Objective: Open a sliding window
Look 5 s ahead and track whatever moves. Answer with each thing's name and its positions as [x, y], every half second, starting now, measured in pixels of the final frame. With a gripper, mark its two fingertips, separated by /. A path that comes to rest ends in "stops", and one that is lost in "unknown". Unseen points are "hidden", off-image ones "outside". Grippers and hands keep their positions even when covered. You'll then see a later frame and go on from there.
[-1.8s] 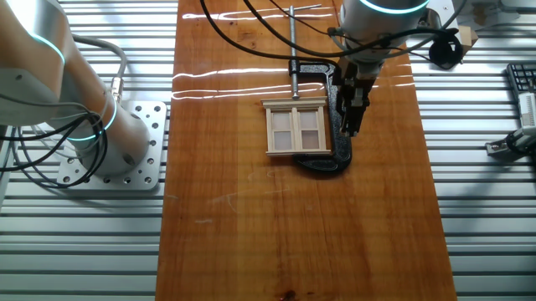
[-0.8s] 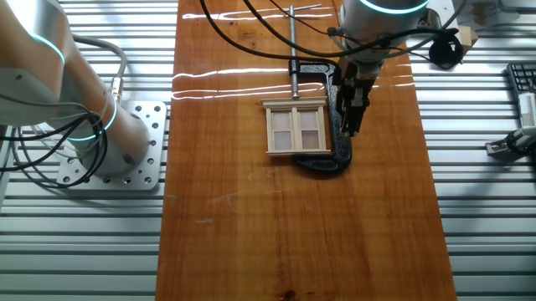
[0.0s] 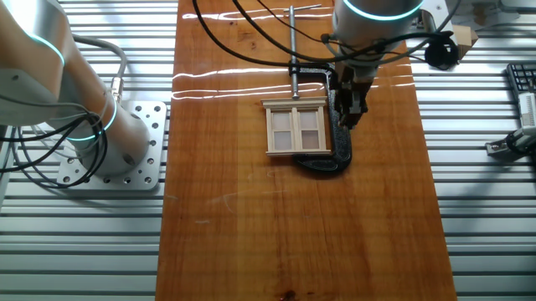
gripper: [338, 95]/[343, 124] [340, 105]/[342, 116] [341, 110]/[341, 110] [340, 109]/[340, 109] [340, 109]/[340, 109] [339, 106]/[339, 106] [339, 106]/[339, 106] [339, 106]/[339, 106] [339, 106]/[339, 106] [341, 107]/[341, 107] [343, 135]/[343, 135]

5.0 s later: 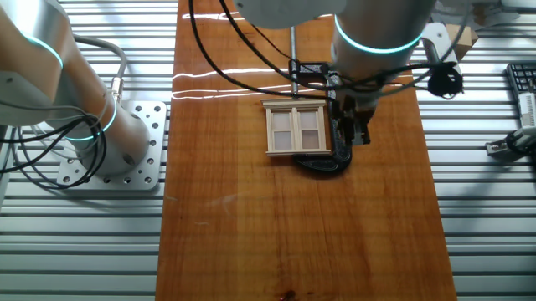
gripper: [343, 134]/[343, 134] [336, 131]/[336, 131] [326, 127]/[326, 127] [320, 123]/[320, 123] [310, 123]/[310, 123] [309, 126]/[309, 126] stops

